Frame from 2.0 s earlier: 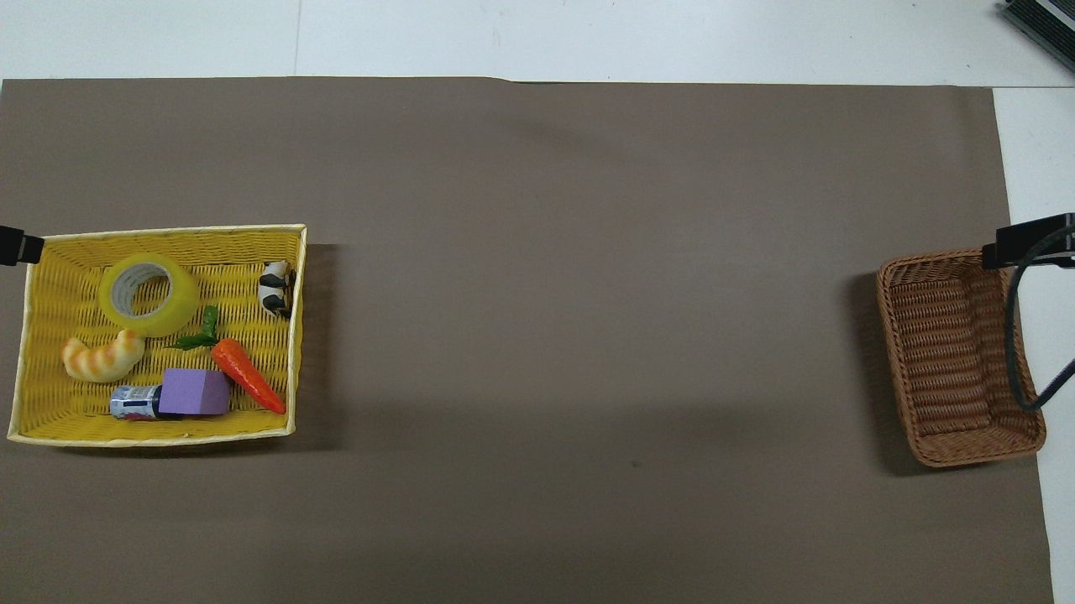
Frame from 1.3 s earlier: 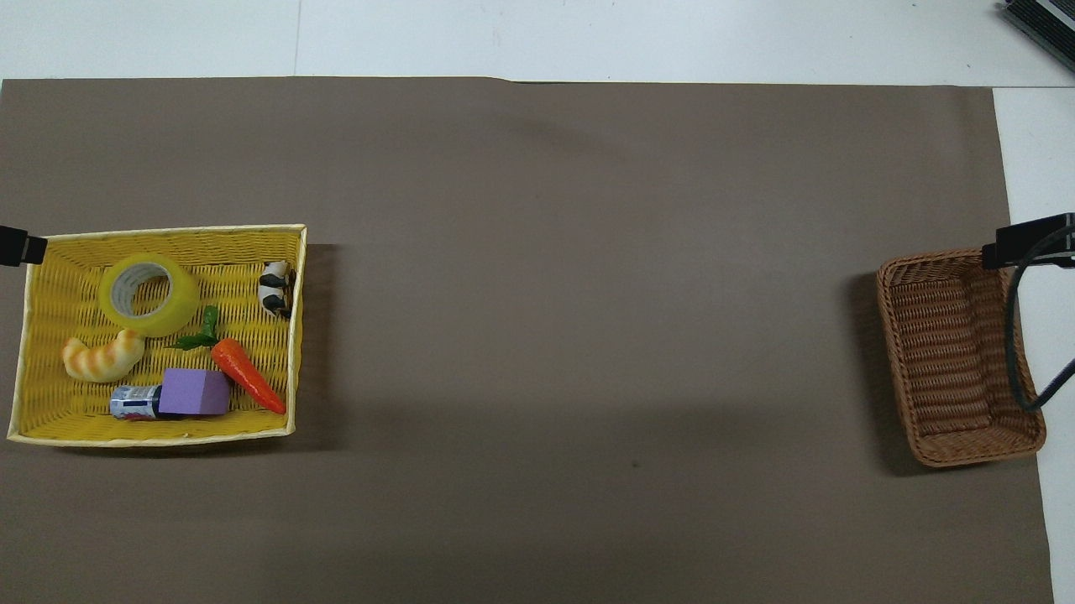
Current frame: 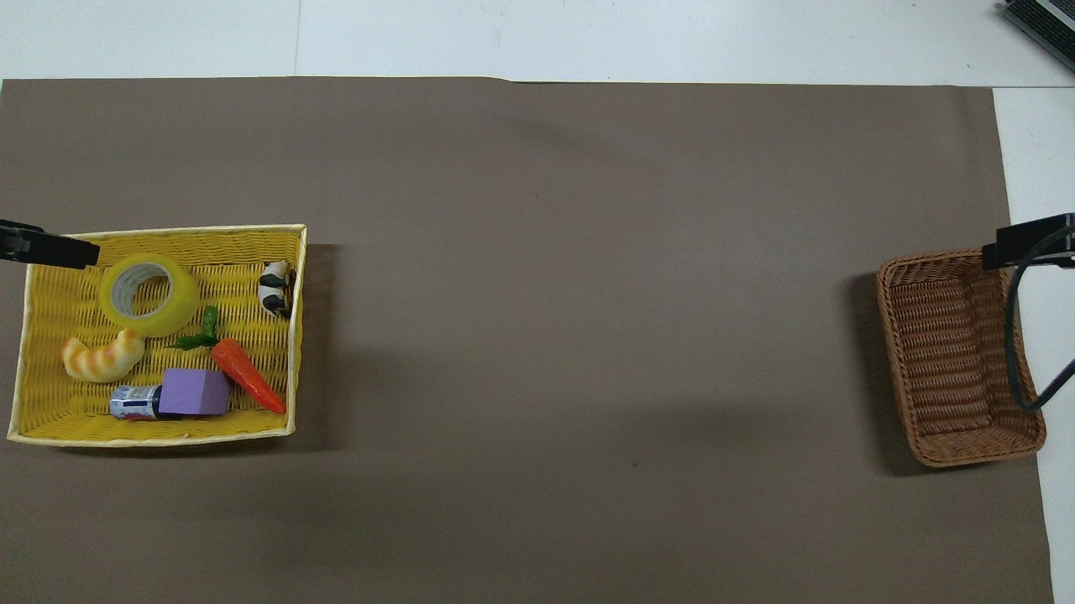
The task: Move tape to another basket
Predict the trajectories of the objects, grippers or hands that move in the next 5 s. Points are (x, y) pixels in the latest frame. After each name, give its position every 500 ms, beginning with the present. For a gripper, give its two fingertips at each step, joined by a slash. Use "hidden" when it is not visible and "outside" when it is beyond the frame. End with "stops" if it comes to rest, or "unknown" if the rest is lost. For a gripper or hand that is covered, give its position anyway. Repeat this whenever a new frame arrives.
yellow tape roll: (150, 294) (150, 294) (150, 294) (150, 294) (145, 298) (138, 269) (261, 273) (392, 299) (479, 306) (482, 289) (496, 273)
robot's left gripper: (90, 254)/(9, 237) (118, 267)/(49, 254) (135, 290)/(72, 280) (125, 299)/(102, 295) (103, 279)/(87, 276) (101, 263)/(84, 260) (232, 269)/(216, 268) (365, 297)/(349, 296) (453, 306)/(438, 307) (464, 278)/(450, 281) (473, 275)/(458, 278)
robot's right gripper: outside/(991, 256) outside/(991, 256) outside/(991, 256) outside/(992, 256) outside/(988, 259) (941, 272)/(858, 274) (759, 285)/(699, 282) (602, 267)/(552, 248) (539, 273)/(489, 254) (545, 286)/(495, 275) (528, 285)/(507, 282)

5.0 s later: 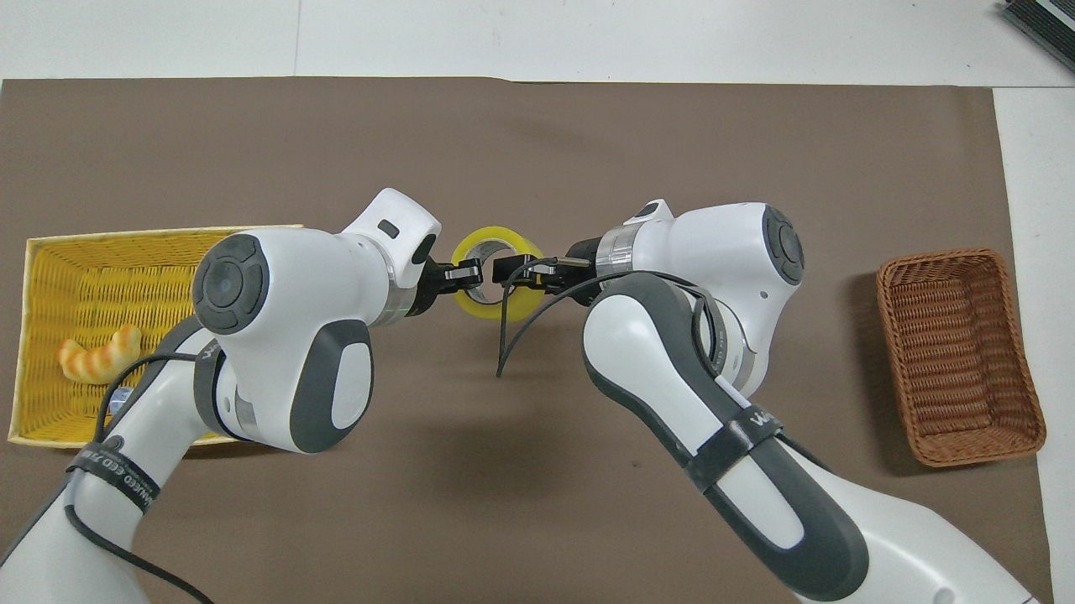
yellow tape roll: (497, 272) (502, 280) (513, 294) (527, 297) (666, 261) (818, 237) (892, 258) (980, 280) (980, 312) (973, 338) (968, 347)
robot's left gripper: (473, 274)/(458, 277) (476, 264)/(452, 270) (439, 232)/(378, 248) (291, 227)/(222, 225) (164, 219)/(74, 201) (110, 249)/(10, 227) (85, 255)/outside stops
robot's right gripper: (526, 285)/(508, 282) (519, 290)/(519, 290) (531, 303)/(531, 303) (593, 293)/(593, 293) (718, 258)/(718, 258) (846, 242)/(846, 242) (934, 263)/(934, 263) (1009, 286)/(1009, 286) (1009, 314)/(1009, 314) (1004, 346)/(982, 347) (1054, 327)/(979, 332)

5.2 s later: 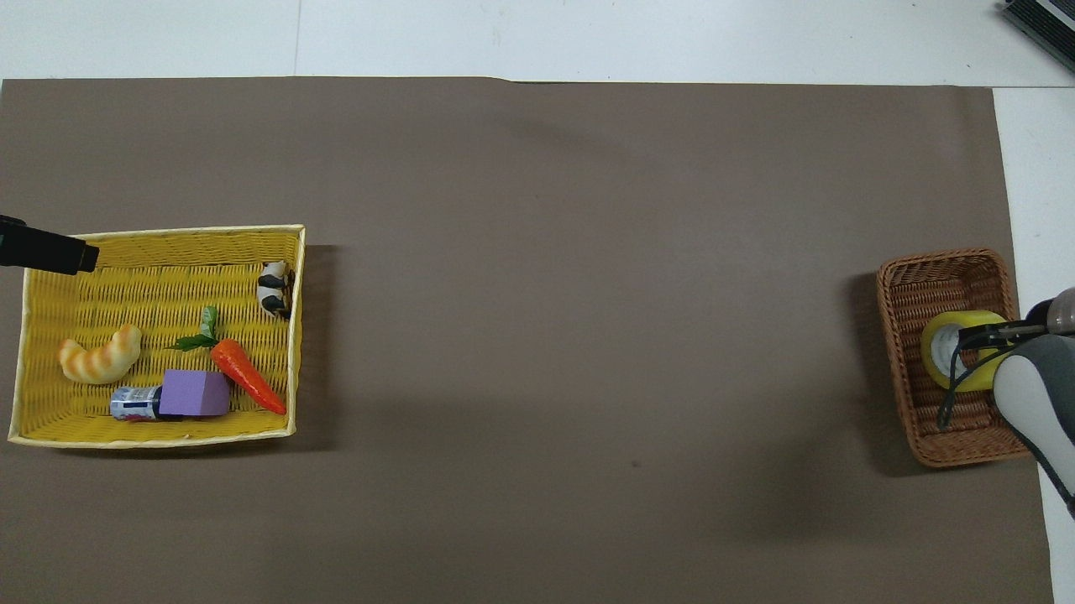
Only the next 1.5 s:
robot's right gripper: (1057, 307)/(979, 315) (1020, 265)/(936, 261) (1003, 267)/(914, 255) (1048, 285)/(950, 273)

